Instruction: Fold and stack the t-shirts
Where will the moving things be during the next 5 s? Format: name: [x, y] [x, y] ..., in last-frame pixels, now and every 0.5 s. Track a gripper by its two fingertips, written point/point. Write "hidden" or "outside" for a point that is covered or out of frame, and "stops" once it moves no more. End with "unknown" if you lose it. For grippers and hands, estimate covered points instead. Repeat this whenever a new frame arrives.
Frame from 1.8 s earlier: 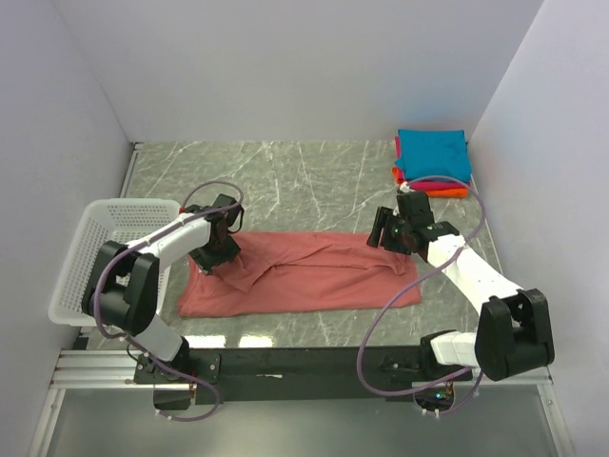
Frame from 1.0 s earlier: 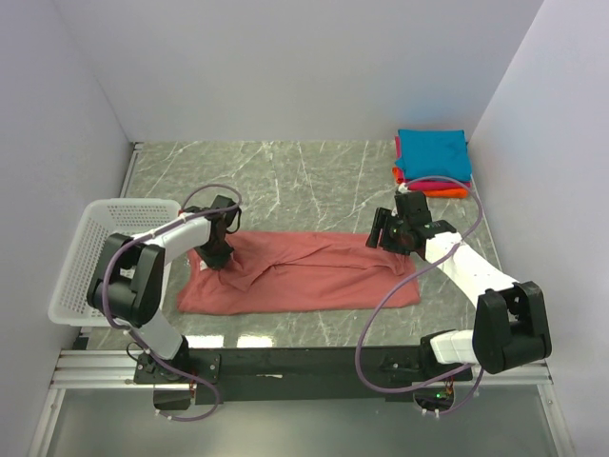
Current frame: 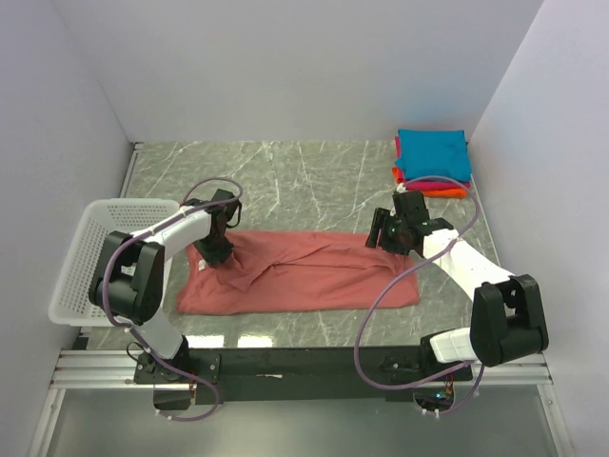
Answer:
salmon-red t-shirt: [299, 271] [299, 271] [299, 271] [299, 271] [299, 271] [299, 271] [301, 271] [299, 260] [308, 239] [305, 247] [304, 249]
robot's left gripper: [214, 267]/[220, 262] [216, 263]/[216, 263] [209, 263]/[209, 263] [208, 281]/[208, 281] [194, 301]/[216, 283] [217, 256]/[243, 237] [214, 260]/[239, 242] [221, 237]/[246, 222] [255, 181]/[279, 170] [302, 170]/[323, 159] [310, 168]/[331, 156]
robot's right gripper: [366, 244]/[386, 249] [368, 244]/[387, 249] [368, 243]/[388, 247] [369, 246]/[389, 250] [373, 247]/[392, 251] [388, 250]/[408, 254] [418, 244]/[436, 254] [396, 229]/[413, 238] [353, 270]/[371, 273] [295, 342]/[309, 333] [283, 336]/[298, 324]

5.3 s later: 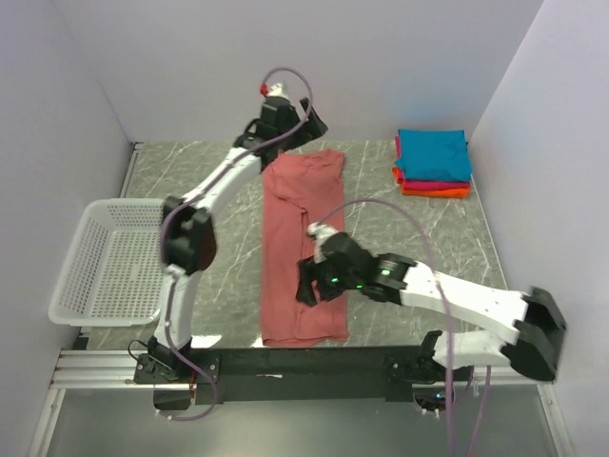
salmon-red t-shirt: [304, 248] [304, 248] [304, 248] [304, 248] [304, 248] [304, 236] [303, 220] [303, 211] stops
robot's left gripper: [301, 140]/[327, 129] [264, 247]/[293, 236] [249, 331]/[275, 322] [258, 348]/[275, 341] [264, 342]/[269, 340] [272, 316]/[272, 316] [270, 255]/[270, 255] [271, 223]/[271, 223] [270, 216]/[273, 215] [257, 221]/[283, 208] [264, 252]/[289, 239]
robot's right gripper: [296, 298]/[315, 290] [336, 324]/[353, 322] [338, 336]/[351, 335] [334, 338]/[343, 338] [335, 339]/[341, 339] [335, 320]/[335, 320] [330, 259]/[330, 259] [334, 225]/[334, 225] [331, 215]/[331, 215] [322, 218]/[339, 221] [313, 218]/[330, 220]

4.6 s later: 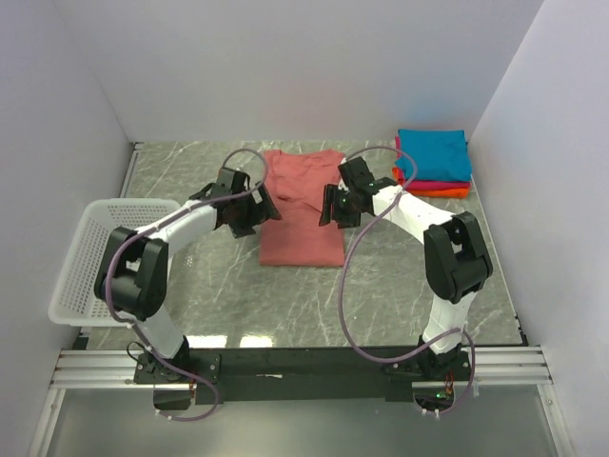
salmon-red t-shirt: [303, 208] [303, 208] [303, 208] [303, 208] [303, 208] [302, 209] [301, 210] [300, 211] [301, 201] [301, 196] [301, 195]
robot's left gripper: [256, 231]/[281, 218] [264, 253]/[290, 241] [262, 256]/[288, 244] [250, 259]/[277, 247] [260, 261]/[263, 260] [260, 265]/[260, 265] [258, 277]/[258, 277] [255, 211]/[255, 211] [261, 171]/[261, 171] [259, 170]/[269, 165] [238, 175]/[263, 161]
robot's right gripper: [320, 224]/[337, 227] [312, 213]/[329, 215] [315, 177]/[333, 179] [335, 228]/[352, 231] [336, 262]/[344, 265] [335, 273]/[335, 273] [342, 287]/[342, 287] [345, 214]/[345, 214] [347, 177]/[347, 177] [340, 167]/[346, 170] [344, 175]/[362, 183]

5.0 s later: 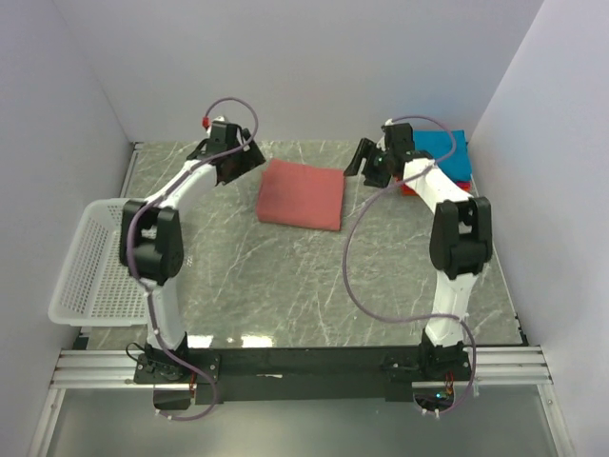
salmon-red t-shirt: [301, 195] [300, 195] [299, 195] [306, 194] [354, 174] [397, 154] [408, 144] [416, 134] [429, 136] [434, 141] [437, 146]
robot's left gripper: [237, 175]/[262, 161] [216, 183]/[243, 168] [215, 188]/[244, 173] [203, 177]/[230, 162] [194, 180]/[220, 166] [182, 179]/[212, 163] [175, 179]/[204, 161] [176, 179]/[205, 161] [181, 181]/[210, 165] [187, 182]/[216, 166] [192, 176]/[221, 161]
robot's right gripper: [344, 175]/[362, 183] [328, 190]/[348, 196] [322, 202]/[336, 205] [336, 199]/[336, 199] [381, 162]/[381, 162] [410, 134]/[410, 134] [417, 124]/[417, 124] [427, 109]/[427, 109] [447, 115]/[447, 115] [458, 128]/[458, 128] [455, 126]/[481, 125]

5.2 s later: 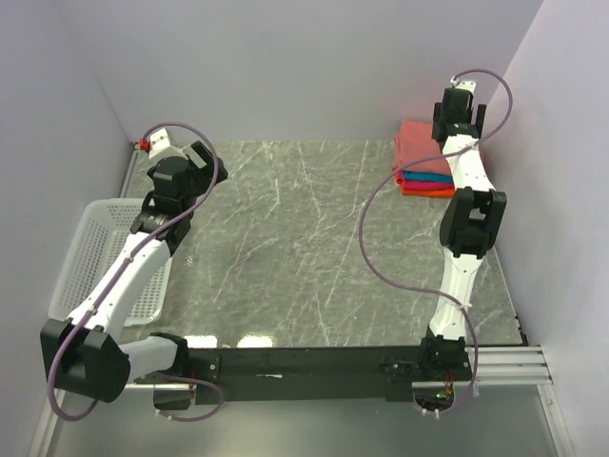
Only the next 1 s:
robot's left gripper: [190, 175]/[219, 160] [187, 179]/[213, 160] [203, 199]/[227, 180]
robot's right gripper: [448, 132]/[475, 134] [445, 157]/[473, 172] [426, 217]/[451, 233]

